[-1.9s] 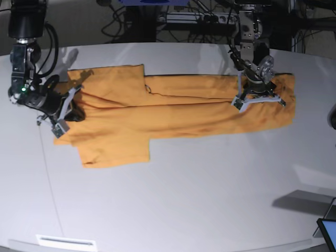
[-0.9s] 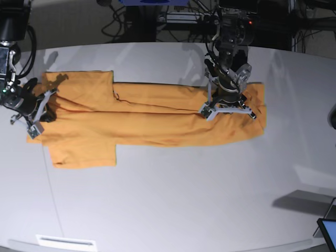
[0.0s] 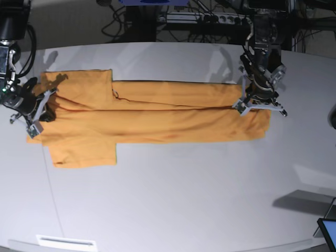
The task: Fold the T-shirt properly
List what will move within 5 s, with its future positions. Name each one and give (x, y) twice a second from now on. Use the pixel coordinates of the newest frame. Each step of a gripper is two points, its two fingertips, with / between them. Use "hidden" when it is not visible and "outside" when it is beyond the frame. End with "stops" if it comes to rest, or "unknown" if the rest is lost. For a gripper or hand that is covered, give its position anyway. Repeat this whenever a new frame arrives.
orange T-shirt: (136, 114) (136, 114) (131, 111) stops
robot's left gripper: (260, 102)/(260, 102) (284, 109)/(284, 109) (278, 117)/(278, 117) (275, 117)/(275, 117) (271, 110)/(271, 110) (269, 117)/(269, 116) (277, 122)/(277, 122) (278, 128)/(278, 128) stops
robot's right gripper: (51, 114)/(50, 114) (51, 114)/(50, 114) (47, 110)/(47, 110) (49, 110)/(48, 110) (51, 110)/(49, 111) (47, 118)/(44, 120) (45, 145)/(34, 153) (52, 148)/(33, 158) (56, 157)/(40, 163) (60, 150)/(44, 156) (70, 154)/(53, 162)

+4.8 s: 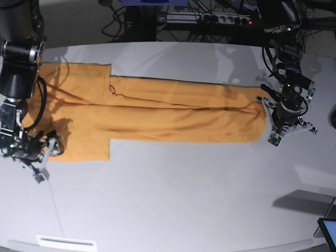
robot's left gripper: (278, 128)/(278, 128) (280, 127)/(280, 127) (281, 127)/(281, 127) (280, 125)/(280, 125) (279, 122)/(279, 122) (279, 123)/(279, 123) (274, 123)/(274, 123) (271, 124)/(271, 124) stops
robot's right gripper: (60, 153)/(44, 158) (74, 152)/(58, 160) (67, 156)/(66, 157) (64, 149)/(63, 150) (61, 152)/(59, 153) (54, 145)/(53, 146) (50, 140)/(48, 140) (47, 122)/(46, 123) (48, 112)/(47, 113) (48, 102)/(47, 103) (50, 94)/(48, 96)

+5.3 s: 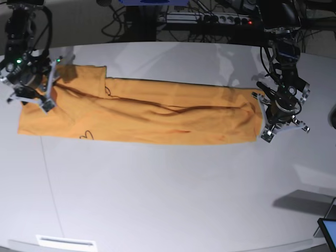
robot's left gripper: (271, 124)/(271, 123) (272, 133)/(272, 133) (273, 162)/(273, 162) (269, 158)/(269, 158) (270, 156)/(270, 156) (270, 155)/(270, 155) (269, 152)/(269, 152) (271, 152)/(271, 152) (271, 151)/(271, 151) stops
robot's right gripper: (49, 85)/(36, 94) (35, 95)/(21, 103) (31, 113)/(16, 121) (43, 123)/(29, 132) (63, 118)/(49, 128) (69, 117)/(56, 127) (77, 122)/(64, 133) (81, 117)/(69, 127) (80, 117)/(73, 122) (75, 119)/(75, 120) (69, 125)/(55, 135)

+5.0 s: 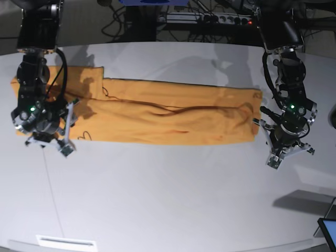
robot's left gripper: (272, 149)/(272, 149) (272, 146)/(272, 146) (272, 146)/(272, 146) (272, 146)/(272, 146) (272, 146)/(272, 146) (272, 146)/(272, 146) (272, 146)/(272, 146) (271, 146)/(271, 146) (270, 143)/(270, 143) stops
robot's right gripper: (69, 125)/(55, 135) (66, 124)/(51, 134) (64, 127)/(49, 135) (68, 119)/(53, 126) (70, 121)/(59, 125) (66, 120)/(66, 120) (62, 123)/(62, 123) (62, 112)/(61, 113) (66, 93)/(65, 94) (67, 83)/(66, 84) (67, 85)/(59, 89)

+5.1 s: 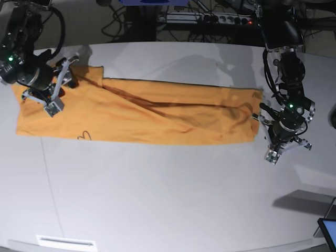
robot's left gripper: (270, 143)/(270, 143) (270, 146)/(270, 146) (297, 143)/(297, 143) (319, 122)/(319, 122) (322, 120)/(322, 120) (322, 120)/(322, 120) (322, 120)/(322, 120) (322, 120)/(322, 120) (321, 121)/(321, 121) (321, 121)/(321, 121) (316, 127)/(316, 127)
robot's right gripper: (74, 86)/(62, 93) (64, 111)/(50, 121) (117, 101)/(117, 101) (150, 111)/(149, 111) (160, 124)/(160, 125) (172, 120)/(171, 120) (168, 131)/(168, 131) (167, 125)/(167, 125) (171, 115)/(171, 115) (172, 105)/(171, 106) (173, 108)/(172, 108)

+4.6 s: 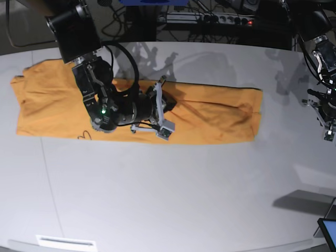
robot's left gripper: (321, 121)/(321, 121) (316, 129)/(316, 129) (318, 146)/(318, 146) (323, 143)/(323, 143) (321, 132)/(321, 132) (322, 132)/(322, 132) (321, 134)/(321, 134) (313, 150)/(313, 150) (318, 134)/(305, 131) (320, 113)/(308, 114) (302, 108)/(290, 109)
robot's right gripper: (171, 104)/(171, 105) (173, 112)/(173, 113) (188, 131)/(188, 132) (187, 126)/(187, 126) (191, 117)/(191, 117) (196, 105)/(196, 106) (196, 96)/(195, 96) (182, 115)/(181, 116) (194, 101)/(194, 101) (169, 104)/(169, 104) (139, 122)/(139, 122)

